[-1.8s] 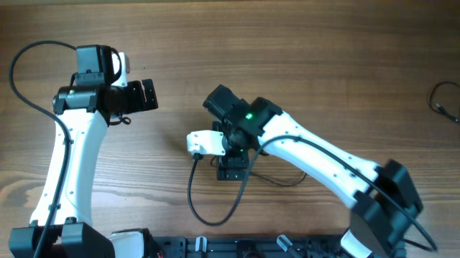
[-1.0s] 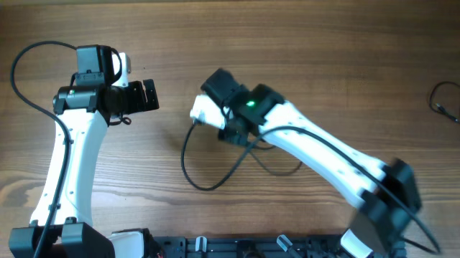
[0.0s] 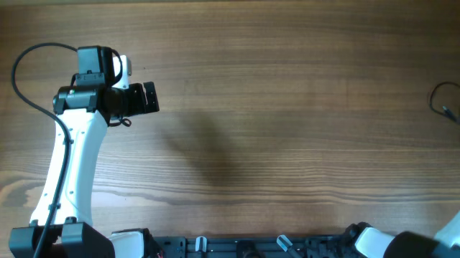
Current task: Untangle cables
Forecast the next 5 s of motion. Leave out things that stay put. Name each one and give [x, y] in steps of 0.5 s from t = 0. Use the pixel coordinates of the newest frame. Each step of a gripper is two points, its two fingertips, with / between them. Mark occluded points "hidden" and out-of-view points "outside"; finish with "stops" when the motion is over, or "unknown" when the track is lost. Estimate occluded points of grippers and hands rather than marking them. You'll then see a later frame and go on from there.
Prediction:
robot's right gripper: outside outside outside [446, 109]/[444, 146] [353, 88]/[375, 106] [356, 123]/[396, 116] [335, 233]/[380, 194] outside outside outside [349, 214]/[430, 207]

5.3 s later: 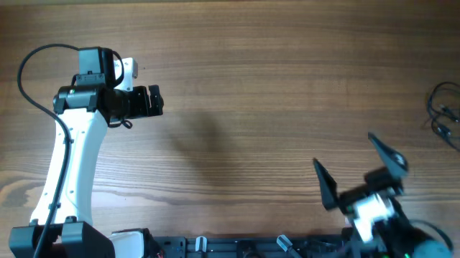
robot's left gripper: [128, 107]/[162, 103] [128, 107]/[162, 103] [128, 107]/[163, 103] [131, 106]/[165, 101] [136, 92]/[169, 89] [122, 118]/[163, 121] [107, 186]/[156, 199] [128, 143]/[175, 170] [96, 128]/[136, 126] [114, 135]/[150, 131] [117, 139]/[152, 134]
robot's right gripper: [315, 156]/[365, 132] [325, 136]/[367, 128] [328, 140]/[368, 138] [329, 140]/[368, 138] [332, 139]/[372, 138] stops

